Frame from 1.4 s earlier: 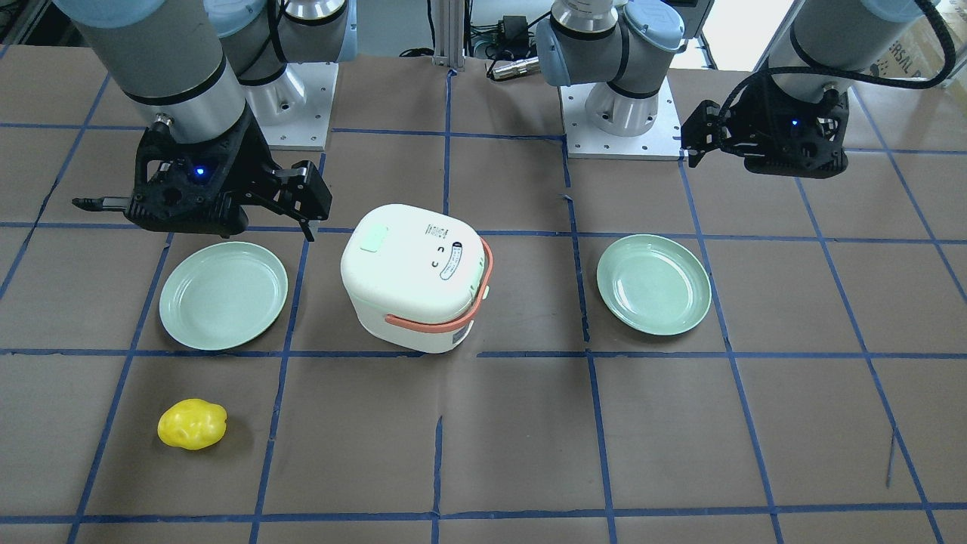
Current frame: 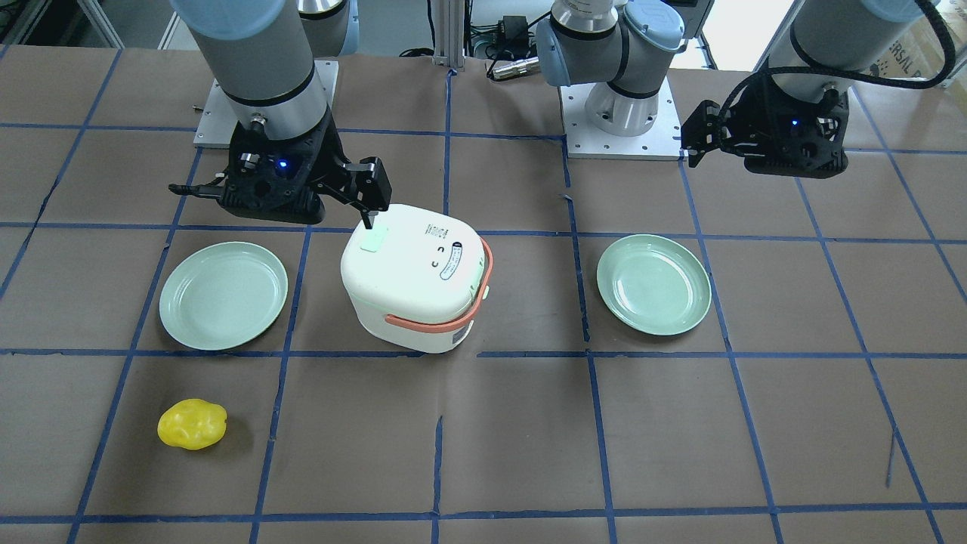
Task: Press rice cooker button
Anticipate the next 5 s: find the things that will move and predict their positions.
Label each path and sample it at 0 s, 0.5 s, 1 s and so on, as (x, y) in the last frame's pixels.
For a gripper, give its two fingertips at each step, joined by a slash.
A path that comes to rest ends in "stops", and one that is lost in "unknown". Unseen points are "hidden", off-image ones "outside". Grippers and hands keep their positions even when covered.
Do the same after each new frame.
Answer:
robot's right gripper: (365, 220)/(294, 215) (381, 219)/(331, 216) (366, 218)/(363, 218) (368, 222)/(365, 222) (369, 225)/(366, 224) (370, 226)/(367, 226) (373, 227)/(370, 227) (374, 228)/(371, 228) (374, 233)/(371, 233) (371, 229)/(364, 228) (346, 252)/(300, 248)

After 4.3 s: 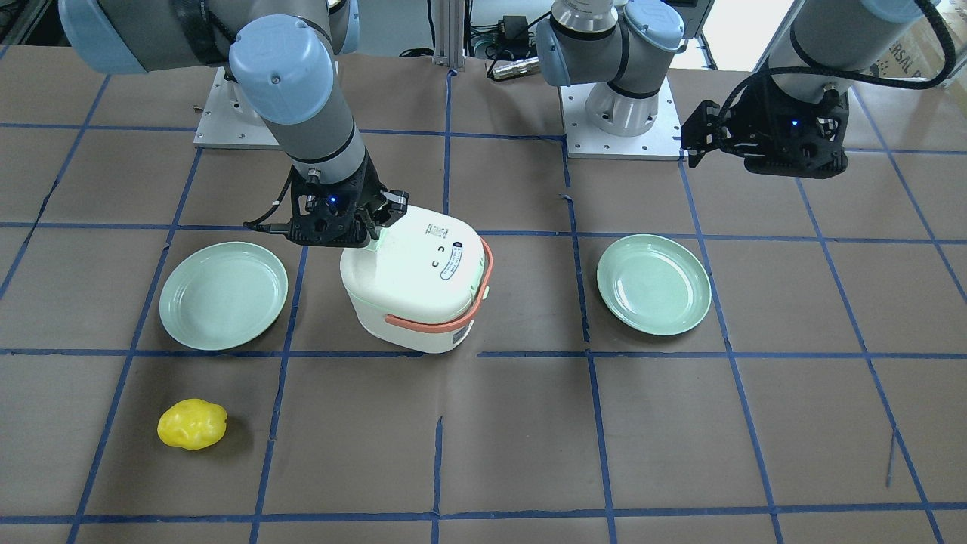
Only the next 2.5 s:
robot's right gripper: (374, 232)/(369, 231) (361, 239)/(338, 238) (311, 264)/(255, 258) (307, 263)/(234, 256) (305, 253)/(228, 245) (303, 238)/(227, 228)

